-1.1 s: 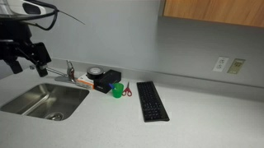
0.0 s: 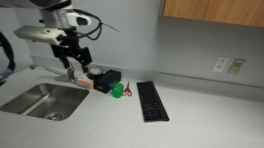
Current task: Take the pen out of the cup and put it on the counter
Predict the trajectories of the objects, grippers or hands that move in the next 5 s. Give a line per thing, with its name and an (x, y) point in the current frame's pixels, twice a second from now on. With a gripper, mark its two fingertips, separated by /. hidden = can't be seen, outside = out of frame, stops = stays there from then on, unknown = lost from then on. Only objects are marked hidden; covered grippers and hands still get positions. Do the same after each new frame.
blue and silver pen: (115, 89) (115, 89) (115, 89) (115, 89) (115, 89) (115, 89) (115, 89) (115, 89) (115, 80) (103, 74) (99, 97)
gripper: (85, 72)/(68, 68) (101, 74)/(87, 68) (102, 76)/(88, 70) (110, 82)/(97, 77) (113, 84)/(101, 79) (115, 84)/(104, 80) (113, 87)/(105, 84) (111, 86)/(109, 85) (113, 75)/(112, 75) (98, 69)/(96, 69) (95, 91)/(93, 91)

